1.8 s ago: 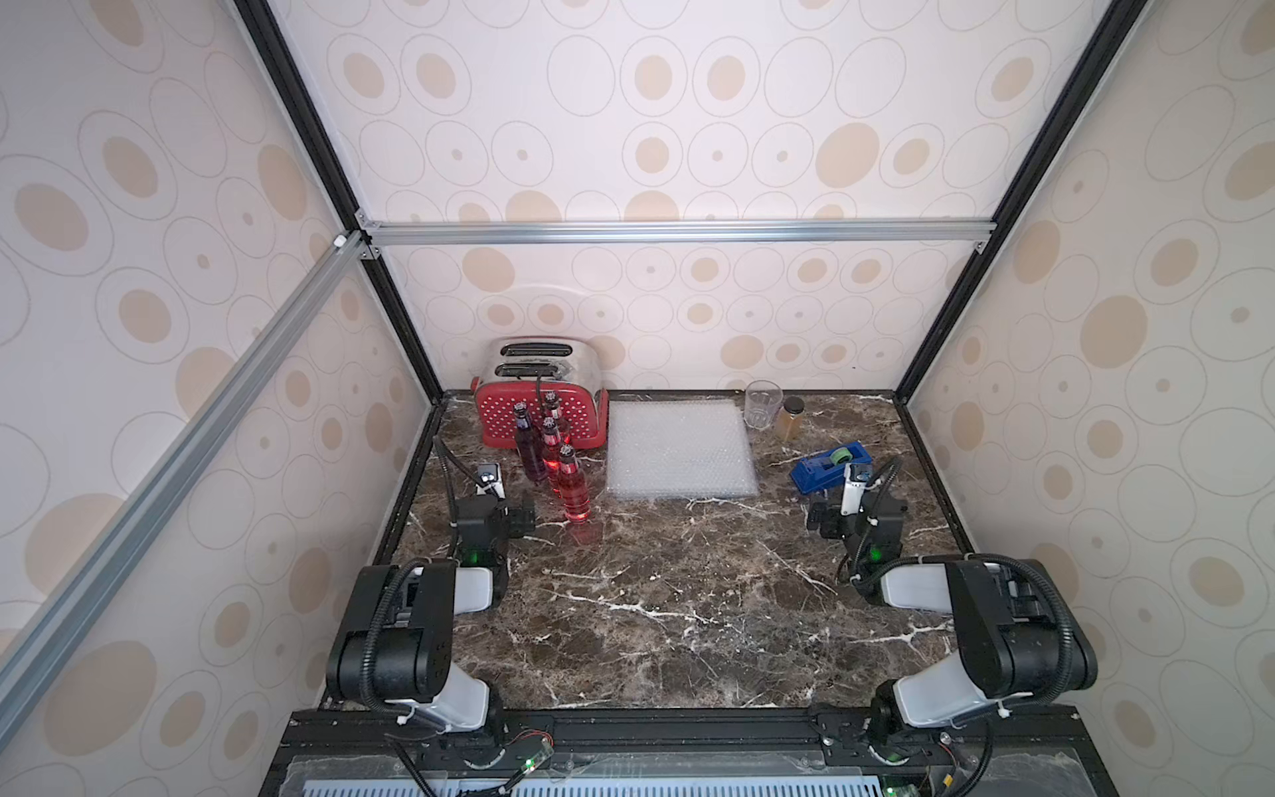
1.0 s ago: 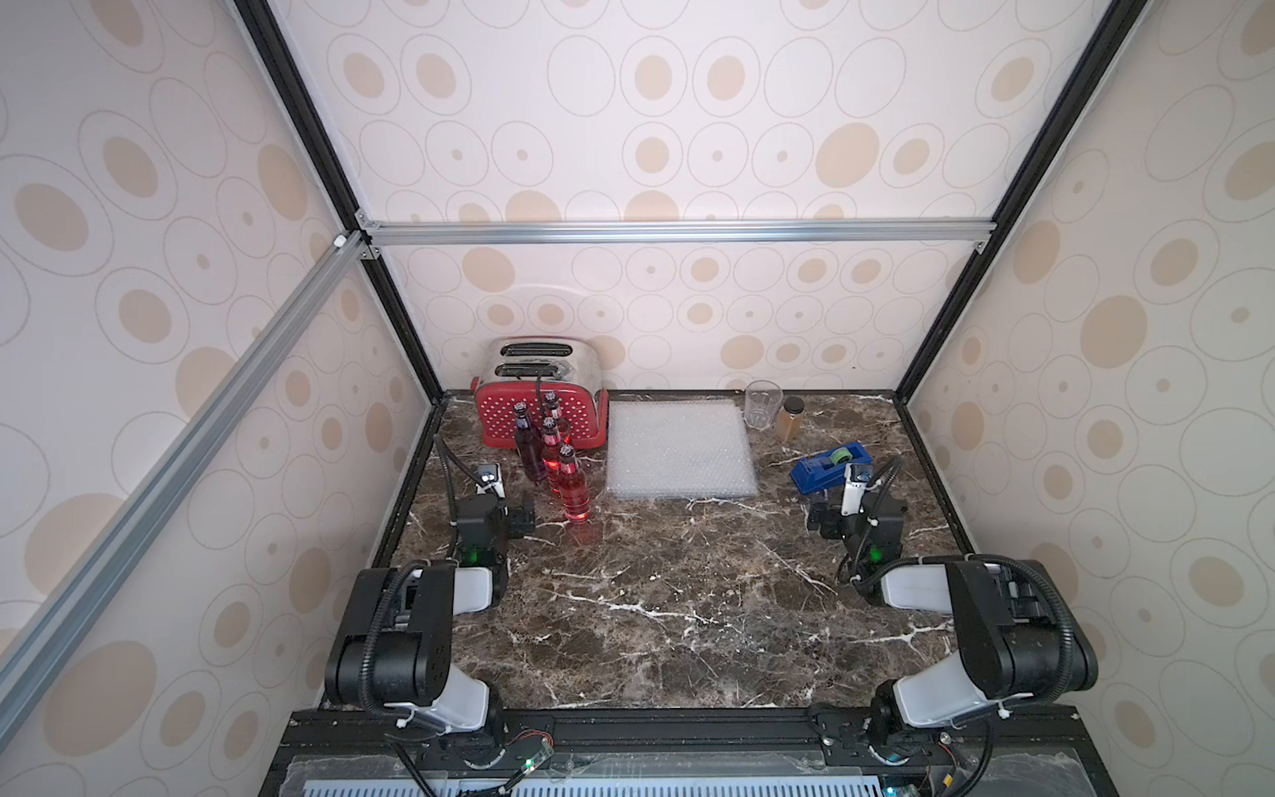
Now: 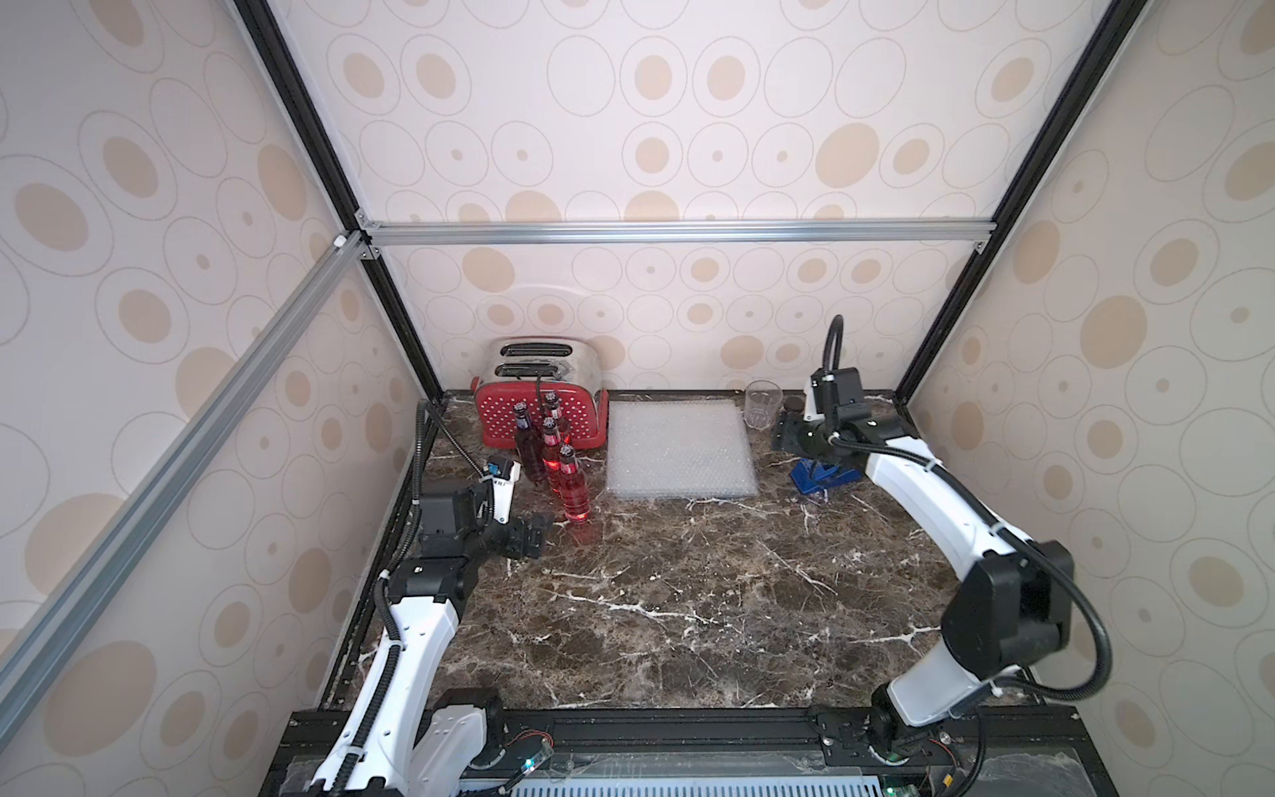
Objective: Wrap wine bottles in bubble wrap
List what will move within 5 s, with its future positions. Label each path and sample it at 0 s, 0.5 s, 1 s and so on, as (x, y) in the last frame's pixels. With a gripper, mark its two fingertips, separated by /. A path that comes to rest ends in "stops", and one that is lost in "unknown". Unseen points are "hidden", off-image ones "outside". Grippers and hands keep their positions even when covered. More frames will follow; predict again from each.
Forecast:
clear bubble wrap sheet: (679, 448) (679, 448) (679, 448) (679, 448) (679, 448) (681, 450) (683, 450) (690, 461) (702, 490) (714, 526) (726, 562)
robot's left gripper: (505, 506)/(553, 514) (523, 514)/(567, 529) stops
robot's right gripper: (773, 432)/(806, 441) (732, 453)/(754, 456) (726, 461)/(744, 463) (729, 466)/(747, 468) (731, 473)/(748, 475) (735, 472)/(746, 473) (741, 473)/(743, 474) (752, 463)/(752, 463) (781, 545)/(781, 545) (789, 606)/(804, 606) (725, 534)/(755, 536)

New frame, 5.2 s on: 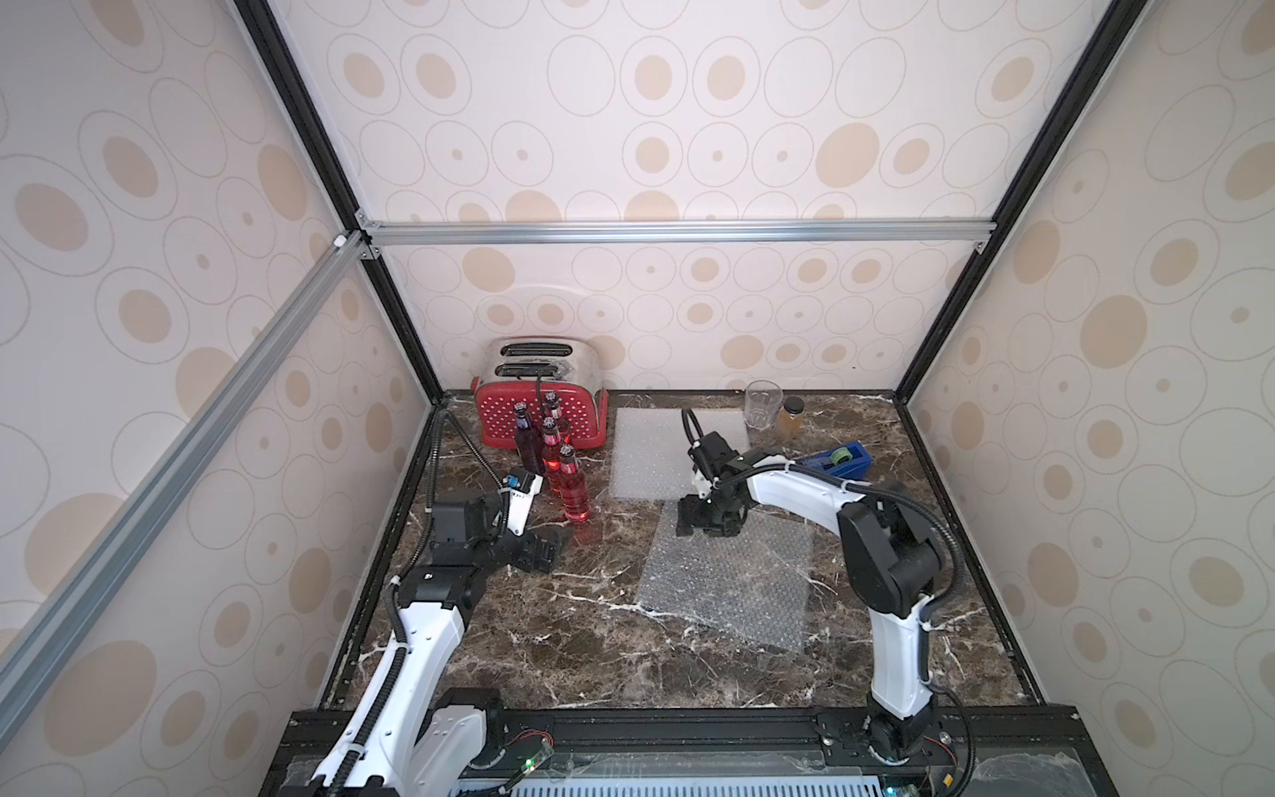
clear bubble wrap sheet: (729, 572) (697, 568) stops
red wine bottle: (574, 490) (574, 490) (574, 490) (574, 490) (574, 490) (574, 495) (593, 498) (612, 502) (629, 535) (668, 563) (700, 561)
robot's left gripper: (529, 514)/(572, 530) (529, 514)/(572, 530) (529, 510)/(572, 526) (538, 461)/(579, 477) (552, 450)/(580, 460) (567, 452)/(576, 455) (573, 454)/(582, 457) (597, 462)/(605, 464) (606, 462)/(613, 463) (608, 464)/(633, 468) (636, 518)/(661, 516)
robot's right gripper: (681, 532)/(709, 534) (635, 543)/(661, 543) (629, 541)/(654, 541) (648, 520)/(677, 518) (669, 524)/(698, 520) (666, 517)/(696, 513) (615, 528)/(651, 503) (601, 531)/(628, 508) (605, 531)/(622, 518) (657, 584)/(678, 576) (685, 561)/(710, 562)

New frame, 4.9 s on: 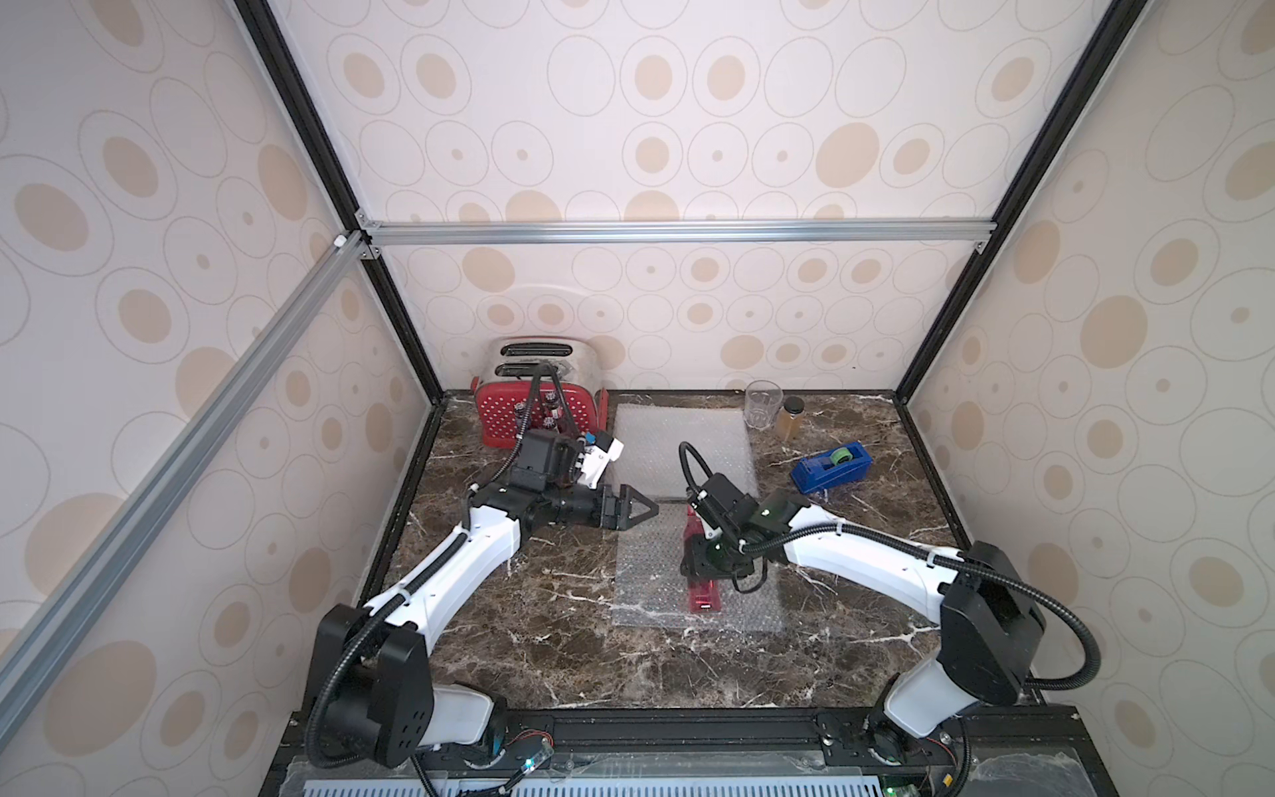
robot's left gripper: (628, 507)/(654, 506) (647, 539)/(668, 533) (659, 548)/(678, 543) (664, 552)/(683, 547) (667, 558)/(684, 553) (667, 561)/(685, 556) (681, 559)/(700, 557) stops
robot's right gripper: (684, 571)/(708, 570) (682, 568)/(706, 570) (681, 575)/(704, 577) (681, 580)/(705, 582) (676, 574)/(706, 577) (708, 563)/(736, 569) (765, 585)/(791, 598) (746, 585)/(766, 597) (732, 569)/(748, 581) (720, 566)/(736, 577) (727, 578)/(729, 579)

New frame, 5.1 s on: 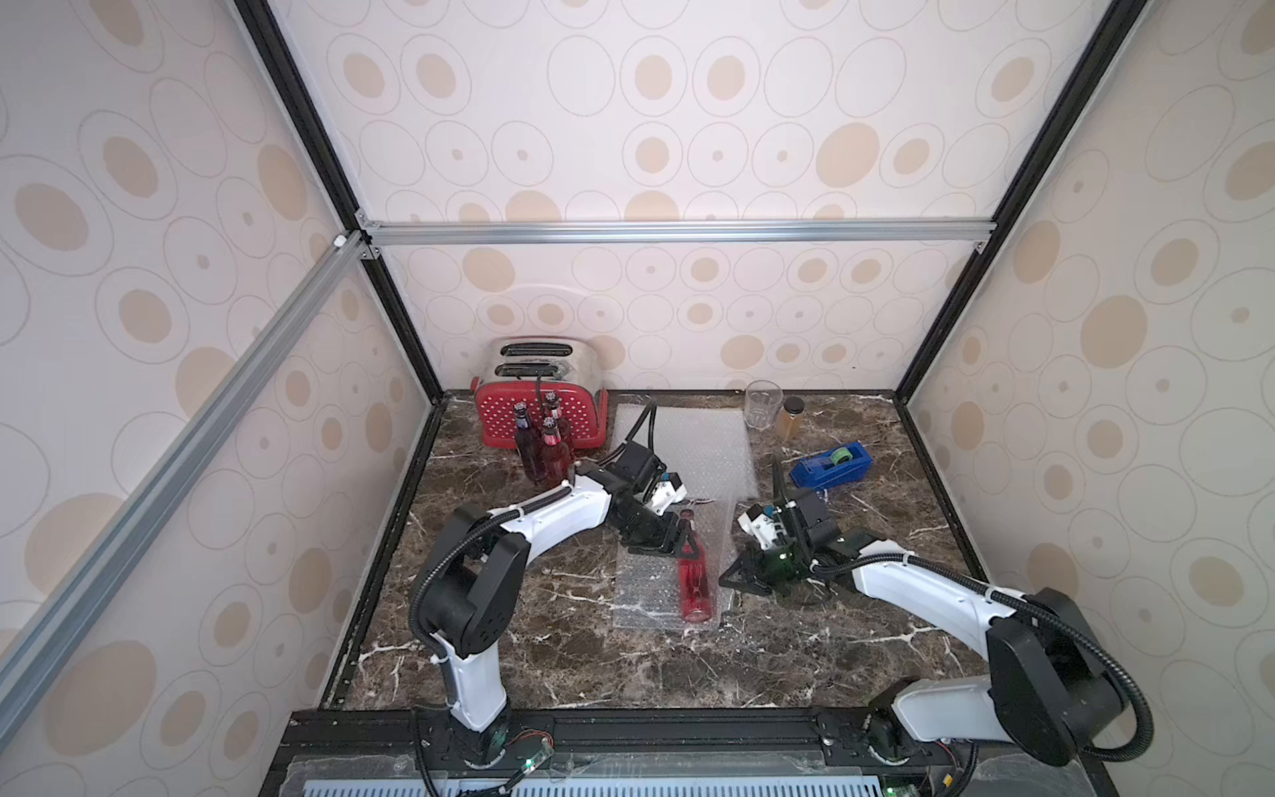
robot's left gripper: (670, 555)/(697, 554) (682, 542)/(702, 541) (686, 541)/(695, 540) (678, 548)/(678, 548) (676, 549)/(676, 549) (657, 547)/(681, 549) (667, 562)/(673, 563) (671, 565)/(677, 565) (672, 569)/(677, 569) (672, 573)/(675, 573) (649, 568)/(655, 568)
robot's right gripper: (722, 581)/(723, 581) (697, 582)/(700, 583) (683, 581)/(688, 583) (691, 579)/(709, 583) (689, 580)/(720, 587) (685, 585)/(710, 590) (683, 585)/(707, 591) (674, 587)/(703, 593) (681, 582)/(708, 587) (681, 582)/(700, 584) (673, 581)/(692, 583)

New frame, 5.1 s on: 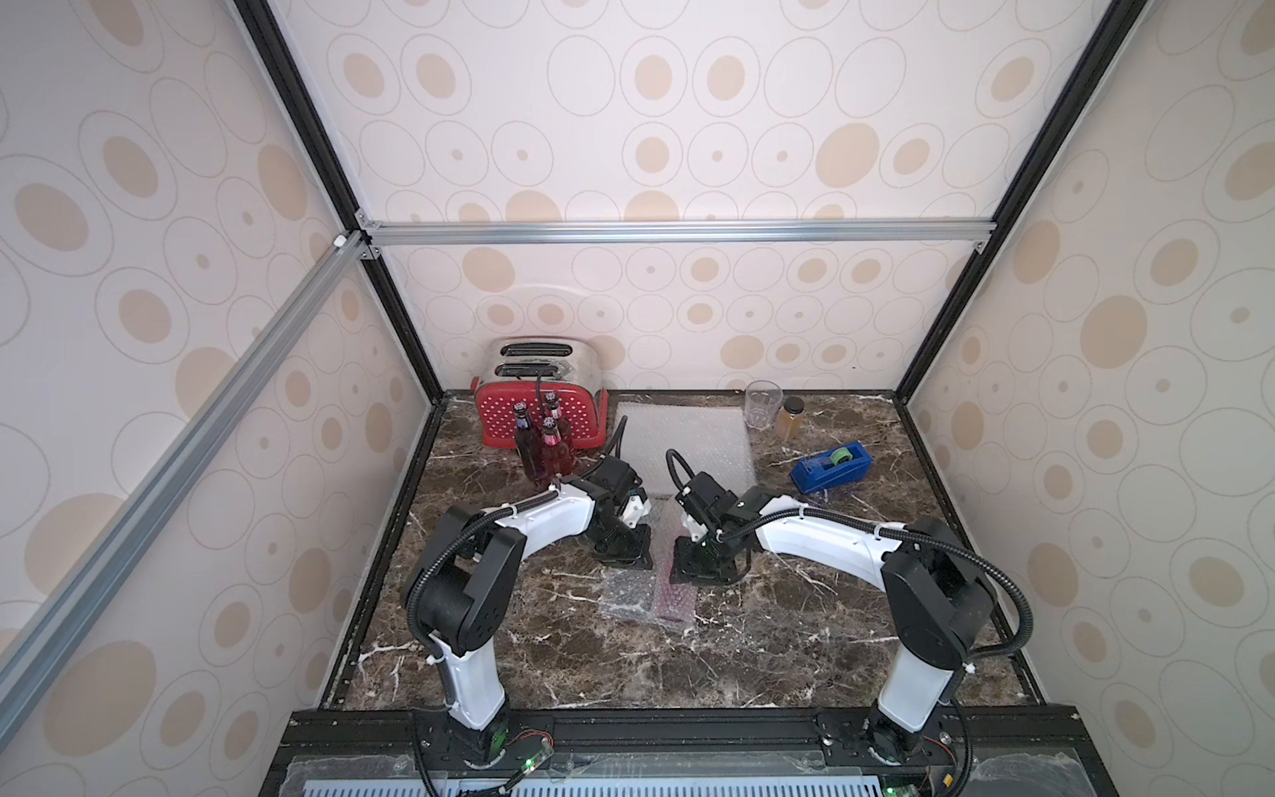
robot's left gripper: (647, 566)/(653, 566) (654, 555)/(658, 554) (671, 564)/(673, 563) (679, 569)/(680, 569) (673, 577)/(673, 577) (675, 584)/(675, 584) (636, 546)/(649, 542) (613, 556)/(631, 551) (624, 559)/(627, 558) (638, 550)/(638, 550) (679, 540)/(679, 540)

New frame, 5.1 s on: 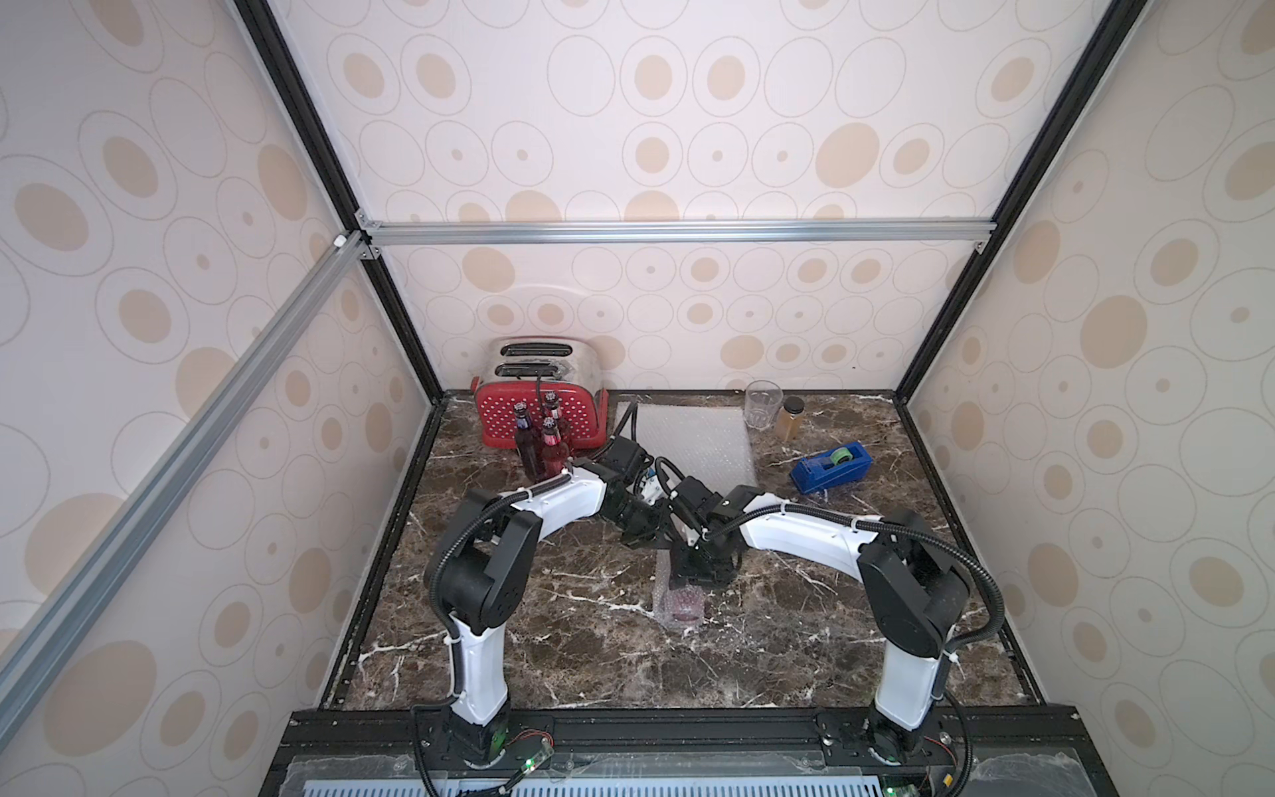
robot's left gripper: (683, 544)/(683, 544) (687, 548)/(687, 548) (688, 548)/(688, 548) (689, 548)/(689, 548) (692, 549)/(692, 549) (688, 549)/(691, 548) (670, 529)/(687, 525) (666, 516)/(684, 513) (662, 511)/(677, 509) (670, 508)/(670, 508) (692, 510)/(692, 510)
robot's right gripper: (672, 586)/(696, 587) (673, 586)/(702, 587) (679, 572)/(705, 576) (675, 586)/(681, 587) (697, 598)/(697, 598) (689, 600)/(690, 600) stops

